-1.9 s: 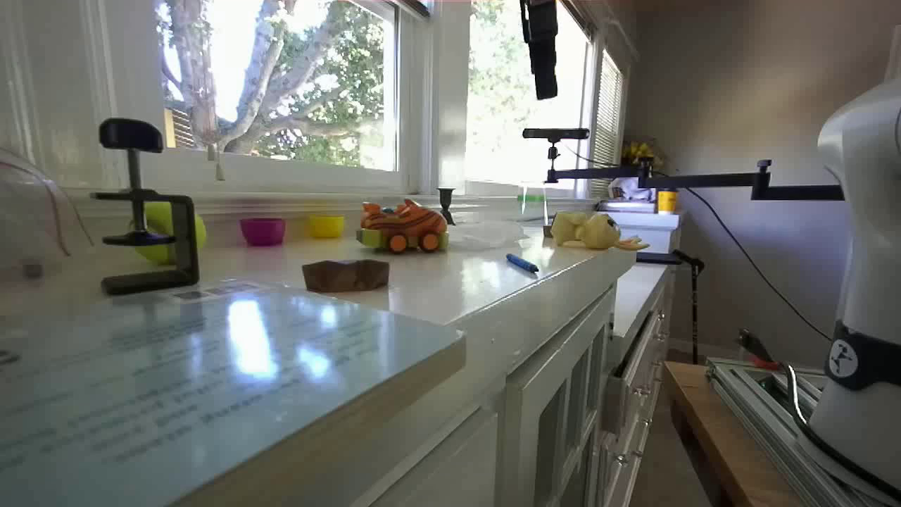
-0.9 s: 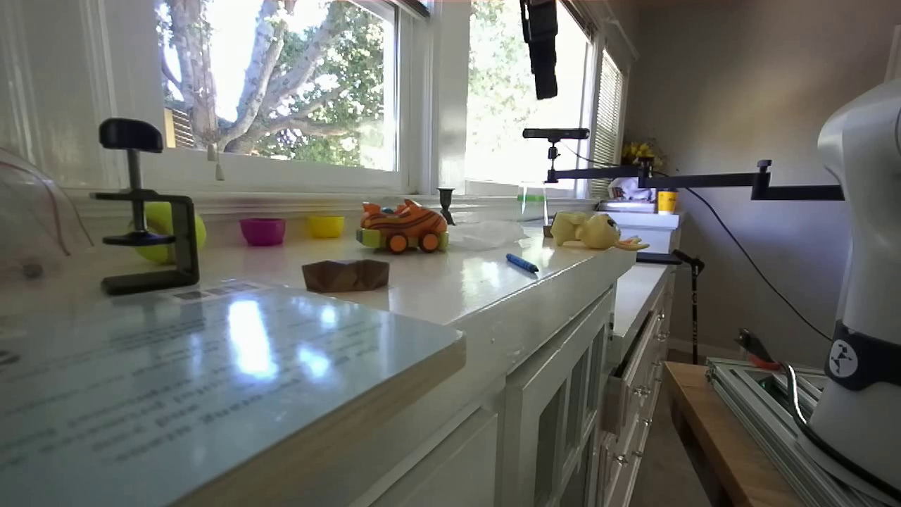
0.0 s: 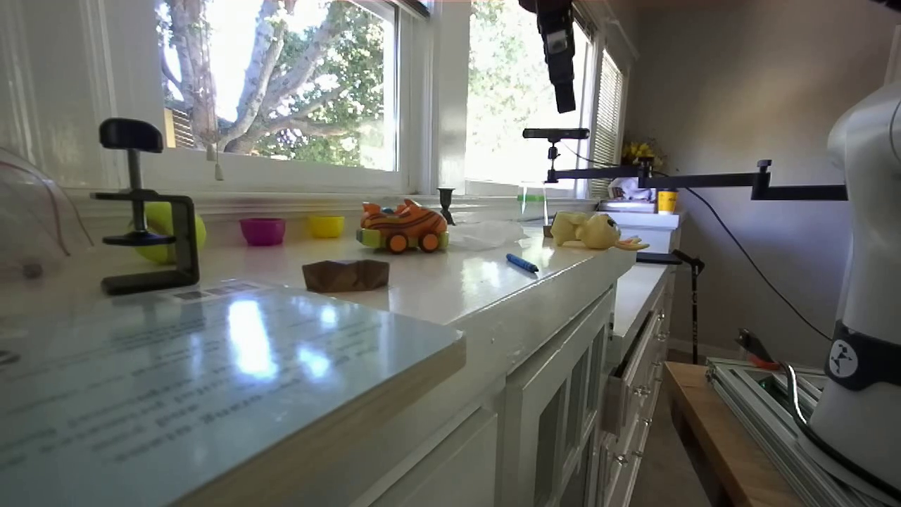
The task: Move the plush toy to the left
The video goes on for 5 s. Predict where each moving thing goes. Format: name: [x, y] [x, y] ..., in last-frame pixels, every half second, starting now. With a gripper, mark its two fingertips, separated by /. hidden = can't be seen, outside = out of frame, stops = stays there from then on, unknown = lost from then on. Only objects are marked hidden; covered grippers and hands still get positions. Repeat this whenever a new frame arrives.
gripper: [566, 110]/[559, 84] [610, 131]/[606, 114] [639, 157]/[631, 156] [645, 172]/[632, 177] [642, 174]/[628, 178] [622, 183]/[607, 189] [602, 198]/[589, 204] [583, 203]/[575, 207] [576, 206]/[573, 208] [577, 208]/[580, 210] [582, 211]/[586, 213]

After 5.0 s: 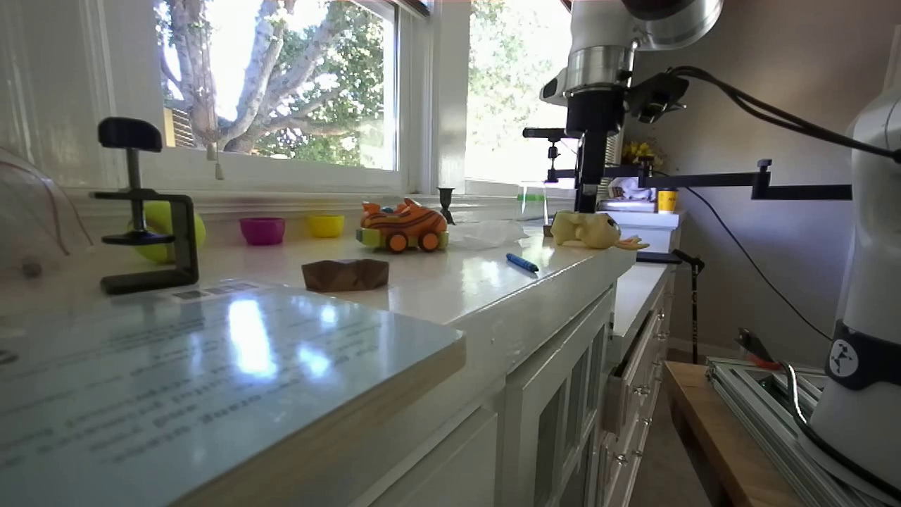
gripper: [582, 211]/[586, 213] [585, 216]/[588, 218] [576, 228]/[579, 233] [567, 231]/[571, 239] [565, 231]/[570, 238] [565, 230]/[569, 238] [564, 222]/[567, 229] [576, 216]/[579, 222] stops

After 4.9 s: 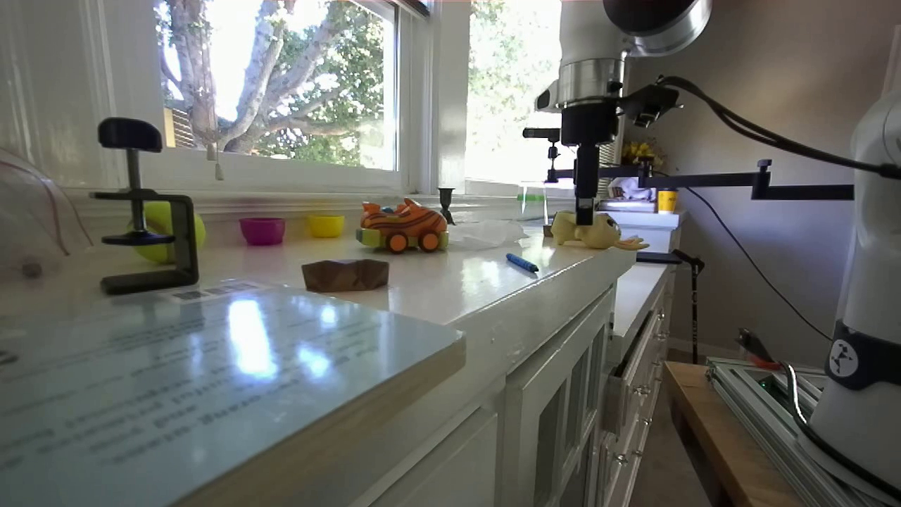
yellow plush bunny: [591, 231] [591, 231] [591, 231] [591, 231] [591, 231] [591, 231] [590, 231] [590, 230] [586, 224] [557, 211] [520, 195]
gripper: [583, 217]/[584, 224] [584, 222]/[586, 229] [585, 222]/[587, 229] [585, 222]/[587, 229] [585, 222]/[587, 229] [586, 225]/[588, 232] [587, 232]/[589, 238] [588, 233]/[589, 237] [593, 229]/[588, 230] [575, 226]/[564, 225] [532, 221]/[515, 216]

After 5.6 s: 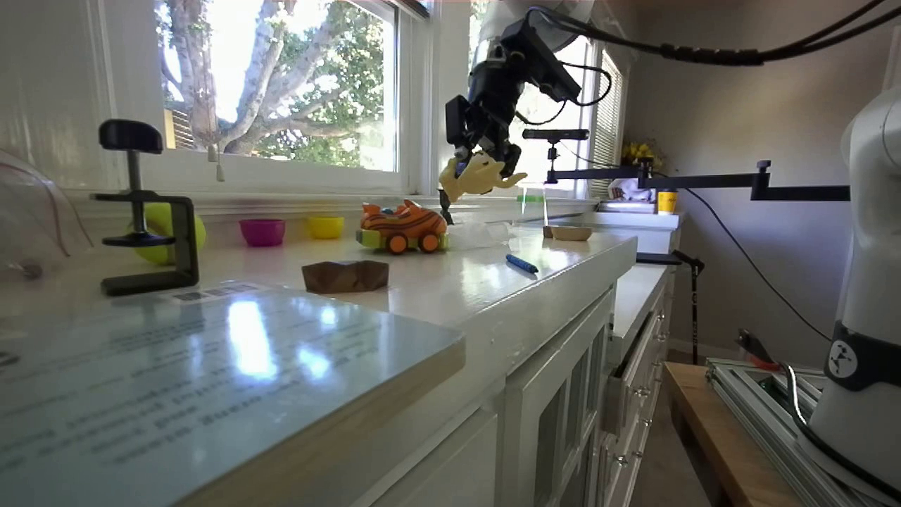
yellow plush bunny: [476, 176] [468, 165] [460, 154] [454, 145] [452, 142] [437, 139] [382, 146] [344, 131] [358, 126] [372, 121] [390, 132]
gripper: [488, 195]/[467, 181] [482, 179]/[460, 160] [473, 181]/[450, 160] [462, 168]/[441, 146] [461, 164]/[440, 142] [447, 165]/[425, 141] [395, 182]/[368, 154] [355, 166]/[327, 135] [358, 145]/[326, 112] [387, 146]/[351, 121] [414, 163]/[377, 144]

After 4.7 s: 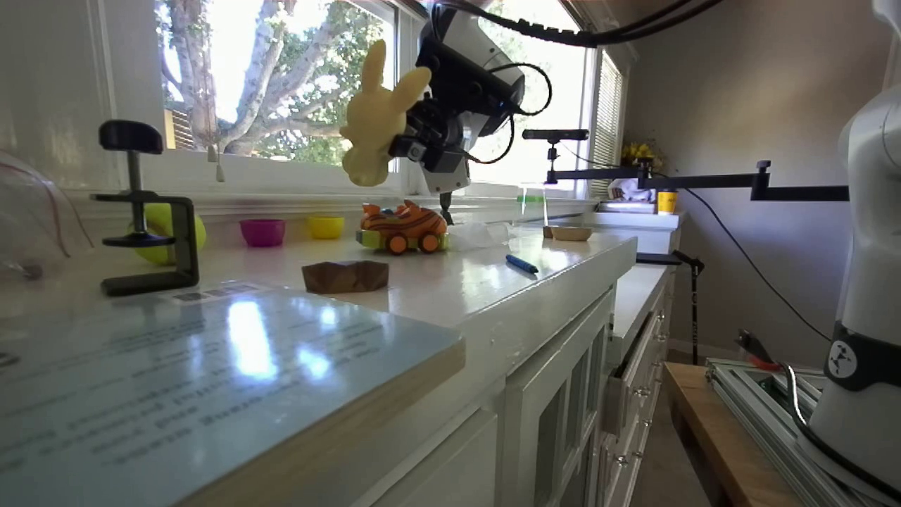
yellow plush bunny: [379, 118] [400, 143] [424, 158] [453, 168] [474, 182] [477, 190] [469, 185] [466, 182] [467, 183] [471, 187] [495, 225]
gripper: [401, 152]/[364, 130] [424, 172]/[386, 155] [452, 184]/[411, 172] [486, 188]/[443, 180] [508, 205]/[465, 199] [509, 210]/[467, 205] [505, 208]/[464, 203] [490, 198]/[451, 193] [498, 201]/[457, 198] [505, 203]/[463, 202] [519, 203]/[455, 202]

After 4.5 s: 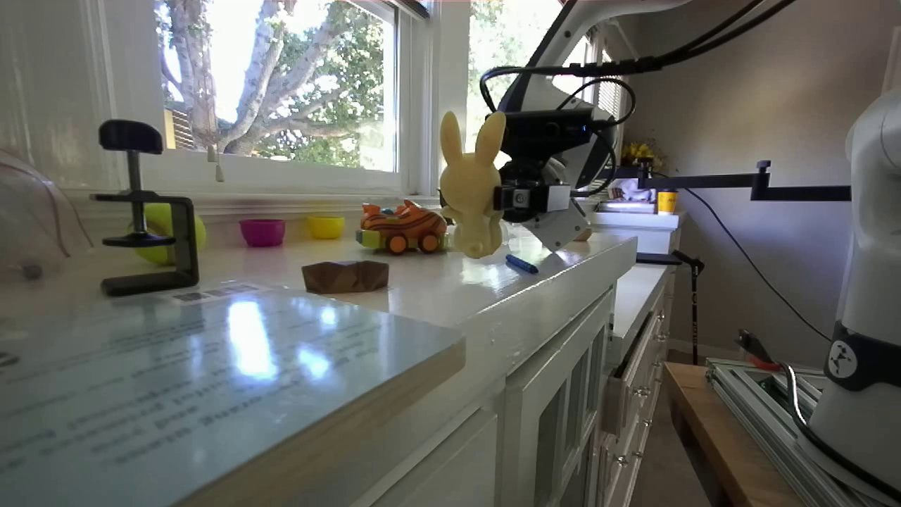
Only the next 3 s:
yellow plush bunny: [472, 187] [496, 228] [518, 263] stops
gripper: [505, 203]/[463, 202] [521, 203]/[454, 202] [527, 200]/[445, 196] [514, 189]/[436, 174] [490, 169]/[417, 146] [482, 168]/[420, 154] [468, 175]/[419, 173]

